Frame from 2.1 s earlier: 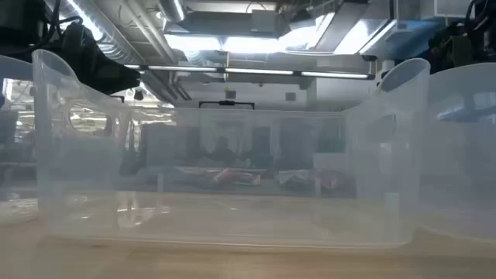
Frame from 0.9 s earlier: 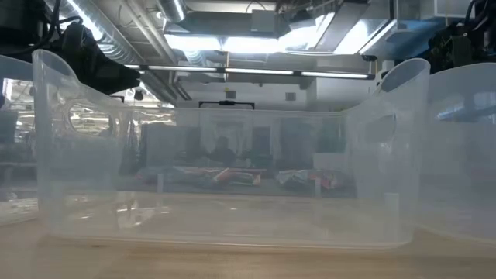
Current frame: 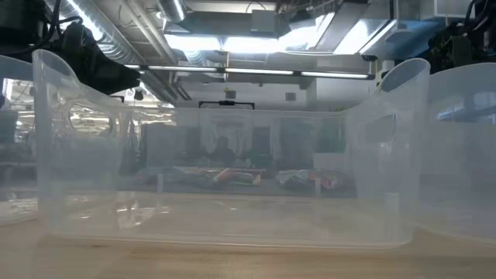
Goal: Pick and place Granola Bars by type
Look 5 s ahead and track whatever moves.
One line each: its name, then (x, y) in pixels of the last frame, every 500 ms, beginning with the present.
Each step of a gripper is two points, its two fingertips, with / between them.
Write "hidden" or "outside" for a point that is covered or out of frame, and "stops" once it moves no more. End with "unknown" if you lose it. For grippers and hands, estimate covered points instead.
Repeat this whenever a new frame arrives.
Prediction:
orange and white granola bar: (329, 179) (329, 179) (329, 179) (329, 179) (329, 179) (329, 179) (329, 179) (329, 179) (338, 122) (347, 66) (376, 27)
robot's right gripper: (380, 79)/(375, 87) (380, 79)/(375, 87) (380, 79)/(375, 87) (380, 76)/(375, 87) (374, 60)/(373, 70) (345, 121)/(357, 131) (360, 176)/(377, 179) (370, 190)/(382, 191) (371, 181)/(377, 182) (337, 90)/(338, 94) (422, 9)/(422, 19)

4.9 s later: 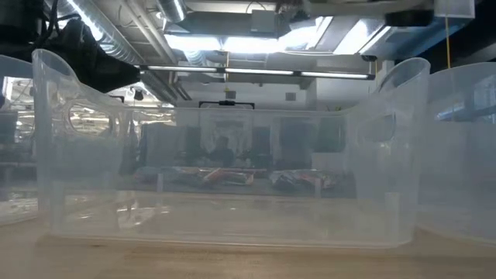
orange and white granola bar: (363, 9) (430, 97) (460, 146) (466, 170) (471, 194) (468, 195) stops
red and blue granola bar: (153, 176) (153, 176) (153, 176) (153, 176) (153, 176) (153, 176) (153, 176) (153, 176) (153, 176) (150, 151) (146, 120)
robot's left gripper: (140, 78)/(140, 73) (142, 80)/(139, 74) (142, 84)/(141, 78) (142, 84)/(141, 77) (143, 86)/(140, 73) (151, 88)/(152, 75) (158, 127)/(165, 120) (157, 156)/(166, 153) (153, 180)/(164, 180) (153, 178)/(166, 177) (154, 174)/(158, 174)
robot's right gripper: (383, 4)/(384, 13) outside outside outside outside (362, 46)/(365, 48) (277, 47)/(282, 54) (303, 59)/(307, 68) (320, 80)/(322, 88) (324, 85)/(325, 92) (333, 94)/(332, 99)

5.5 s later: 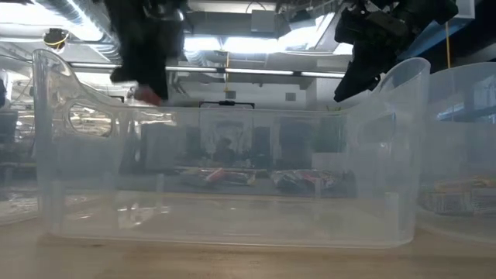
red and blue granola bar: (143, 89) (86, 122) (29, 156) (3, 177) stops
robot's left gripper: (162, 100)/(163, 100) (41, 30)/(42, 28) outside outside outside (48, 57)/(53, 40) (143, 26)/(147, 15) (139, 16)/(139, 6) (143, 25)/(143, 18) stops
robot's right gripper: (336, 96)/(335, 101) (332, 93)/(331, 98) (325, 86)/(324, 91) (325, 86)/(324, 91) (325, 86)/(324, 91) (316, 76)/(316, 82) (297, 58)/(301, 67) (271, 7)/(278, 26) (259, 109)/(280, 117) (261, 156)/(286, 160) (269, 183)/(293, 183)

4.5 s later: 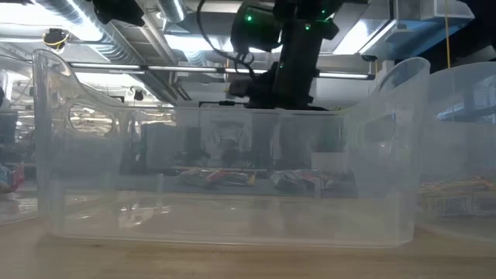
blue and purple granola bar: (291, 181) (291, 182) (273, 138) (251, 83) (236, 28) (244, 46) (263, 127) (262, 144) (224, 184) stops
robot's left gripper: (143, 25)/(142, 17) (144, 25)/(142, 18) (144, 25)/(142, 18) (143, 24)/(141, 17) (144, 24)/(142, 17) (143, 24)/(142, 16) (142, 30)/(141, 23) (149, 51)/(148, 45) (175, 48)/(172, 40) (197, 130)/(191, 127) (197, 170)/(189, 172)
robot's right gripper: (261, 156)/(286, 160) (269, 183)/(293, 183) (282, 184)/(291, 184) (266, 137)/(271, 137) (201, 10)/(204, 18) (214, 45)/(216, 54) (240, 132)/(242, 136) (239, 131)/(241, 135) (225, 45)/(231, 64) outside/(291, 14) (272, 23)/(279, 32)

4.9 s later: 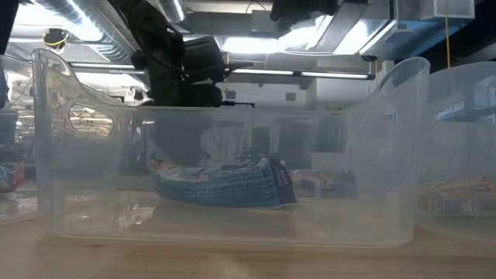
red and blue granola bar: hidden hidden hidden hidden hidden (150, 62) (84, 32) (46, 76) (15, 141) (14, 175) (15, 180)
robot's left gripper: (195, 168)/(187, 169) (205, 171)/(196, 174) (202, 176)/(193, 179) (198, 177)/(195, 179) (192, 153)/(190, 154) (150, 85)/(149, 83) (53, 28)/(51, 23) (31, 78)/(30, 76) outside outside (98, 48)/(94, 39)
robot's right gripper: (275, 21)/(281, 31) (273, 33)/(280, 41) (274, 34)/(280, 41) (275, 34)/(281, 42) (276, 35)/(282, 43) (278, 38)/(287, 46) (284, 32)/(291, 41) (291, 18)/(297, 28) (294, 13)/(300, 25) (304, 22)/(309, 32) (310, 61)/(317, 65)

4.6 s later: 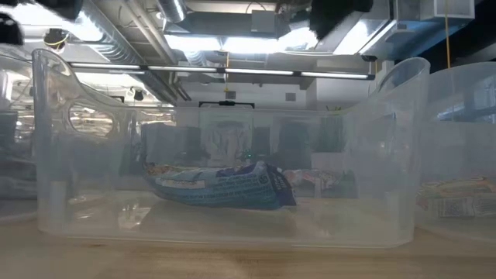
blue and purple granola bar: (222, 186) (222, 186) (222, 186) (222, 186) (222, 186) (222, 186) (221, 186) (221, 187) (221, 187) (218, 188) (205, 191)
blue and purple granola bar: (335, 184) (335, 184) (335, 184) (335, 184) (335, 184) (335, 184) (317, 159) (287, 117) (246, 51) (258, 80) (290, 188)
robot's left gripper: outside (110, 45)/(106, 36) (153, 50)/(150, 47) (176, 59)/(173, 53) (186, 69)/(184, 62) (185, 64)/(182, 57) (185, 64)/(182, 57) (185, 64)/(182, 58) (185, 64)/(182, 58) (184, 65)/(182, 58) (186, 62)/(184, 54)
robot's right gripper: (313, 35)/(319, 42) (306, 64)/(313, 67) (278, 72)/(291, 78) (307, 127)/(328, 128) (314, 164)/(331, 165) (318, 174)/(331, 175) (323, 175)/(326, 176) (311, 147)/(312, 147) (254, 49)/(254, 50) (258, 61)/(258, 64) (259, 68)/(259, 71)

